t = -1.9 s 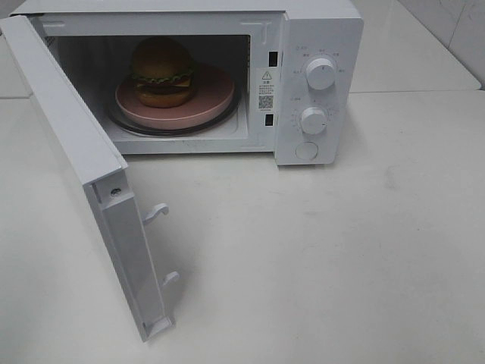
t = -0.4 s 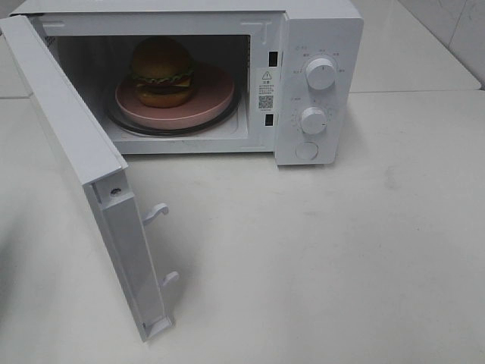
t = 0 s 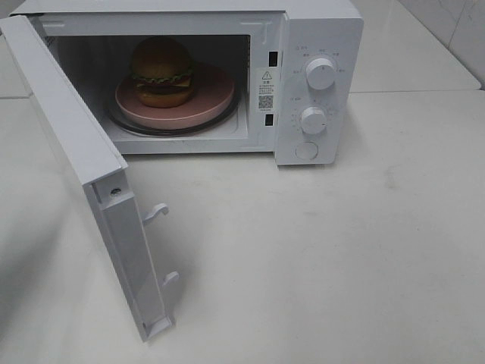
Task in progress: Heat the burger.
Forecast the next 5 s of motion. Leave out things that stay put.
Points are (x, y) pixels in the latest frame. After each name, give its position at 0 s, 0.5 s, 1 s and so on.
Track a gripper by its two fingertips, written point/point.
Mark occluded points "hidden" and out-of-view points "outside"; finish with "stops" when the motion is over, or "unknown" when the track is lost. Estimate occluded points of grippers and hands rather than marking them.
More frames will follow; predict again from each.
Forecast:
white microwave door: (81, 169) (100, 162) (139, 129) (145, 118) (151, 106) (155, 97) stops
left gripper: outside (55, 116)/(58, 124) (110, 102)/(114, 110) (140, 92)/(145, 99) (171, 83)/(176, 87) (202, 88)/(207, 92) (224, 158)/(225, 167) (173, 230)/(167, 244) (27, 215)/(18, 230) outside outside

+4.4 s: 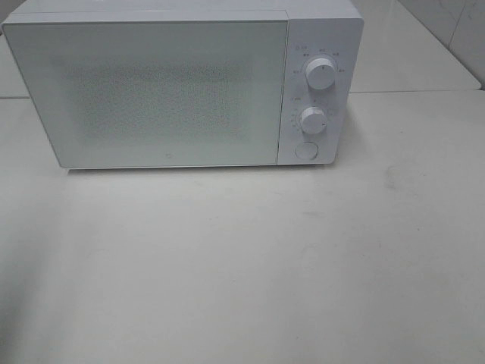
right gripper: outside outside outside outside outside outside outside outside outside (443, 54)/(481, 48) (389, 82)/(458, 77)

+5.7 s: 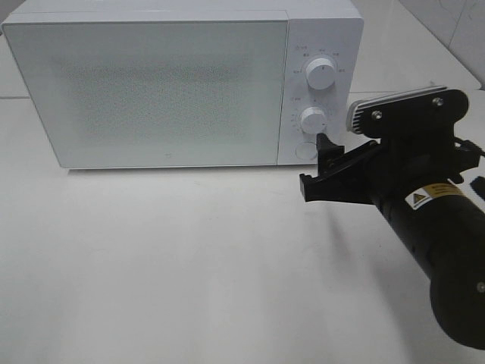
right gripper: (321, 139)/(383, 141) (309, 149)/(368, 150) (307, 141)/(362, 142) (304, 133)/(356, 133) (294, 121)/(343, 122) (289, 117)/(334, 118) (292, 122)/(333, 122) (297, 122)/(328, 122) (299, 121)/(326, 122) (299, 119)/(326, 123) (301, 116)/(325, 127)

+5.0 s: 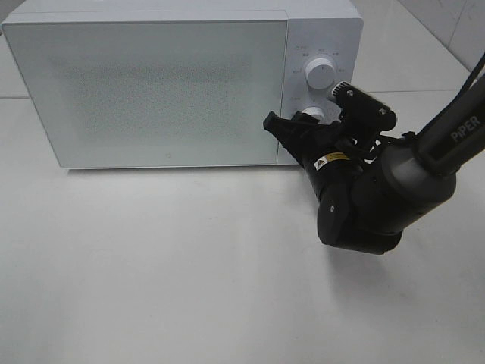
right gripper: (301, 116)/(325, 127) (304, 112)/(322, 130) (308, 110)/(319, 132) (311, 109)/(314, 133) (316, 109)/(310, 132) (318, 110)/(308, 132) (319, 110)/(307, 132) (319, 107)/(308, 136) (328, 94)/(324, 140) (327, 103)/(337, 138) (289, 183)/(300, 179)

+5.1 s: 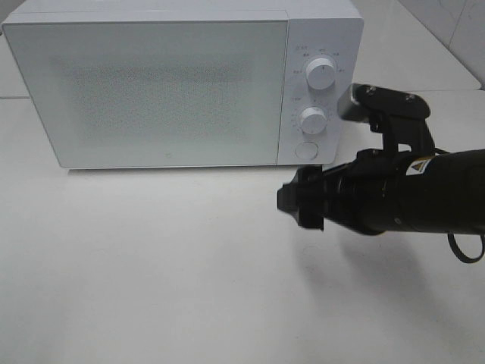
right gripper: (280, 202)/(290, 190) (341, 282)/(349, 267) (455, 294)/(464, 287) outside outside outside outside outside outside (380, 76)/(447, 67) (354, 96)/(419, 93)

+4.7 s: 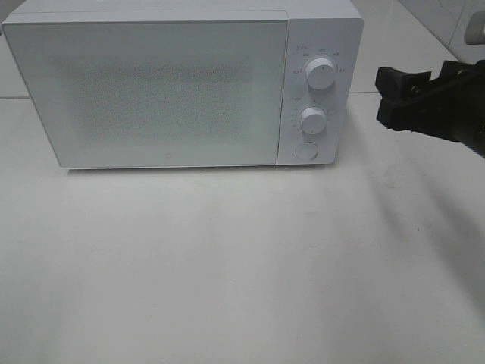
white microwave door: (155, 97) (155, 97) (155, 97) (155, 97) (155, 97) (155, 97) (155, 97) (155, 97) (155, 100) (155, 103) (139, 125)
right gripper: (380, 76)/(447, 67) (336, 110)/(400, 111) (312, 157)/(370, 161) (317, 156)/(354, 172) (330, 169)/(343, 190) (326, 185)/(328, 197) (315, 171)/(316, 179) (307, 151)/(307, 157) (306, 149)/(306, 155) stops

